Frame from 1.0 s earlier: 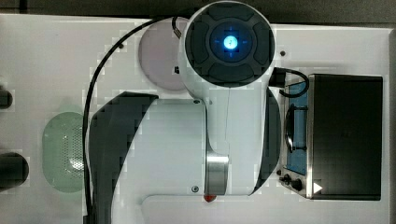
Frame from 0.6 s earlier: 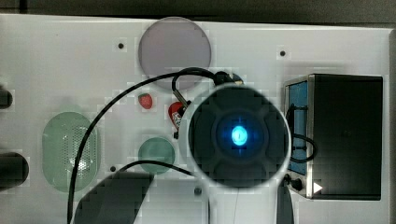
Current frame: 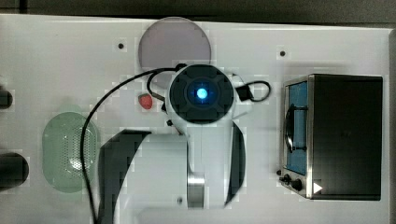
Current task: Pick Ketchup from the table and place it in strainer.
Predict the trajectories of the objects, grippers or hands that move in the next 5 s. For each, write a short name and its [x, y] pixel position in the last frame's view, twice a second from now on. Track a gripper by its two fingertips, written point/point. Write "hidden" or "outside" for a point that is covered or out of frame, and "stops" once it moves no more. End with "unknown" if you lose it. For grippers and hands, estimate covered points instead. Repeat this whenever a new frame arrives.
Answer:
red ketchup bottle: [182, 127] [182, 127] [182, 127] [182, 127] hidden hidden hidden [99, 115] [67, 135] [70, 140] [76, 145]
gripper: [214, 128]/[179, 113] [206, 126]/[176, 129] [204, 118]/[176, 123] [199, 122]/[174, 127] [194, 131]/[176, 134] [195, 127]/[177, 131] [188, 104]/[164, 110] [123, 114]/[97, 118] [66, 148]/[42, 149] [67, 147]/[44, 146] [84, 141]/[55, 137]

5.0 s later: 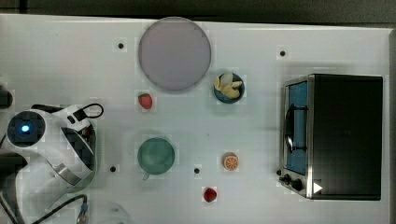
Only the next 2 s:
gripper: [84, 140]/[55, 136] [90, 116]/[54, 104] [161, 111]/[128, 82] [243, 130]/[220, 92] [240, 132]/[217, 95]

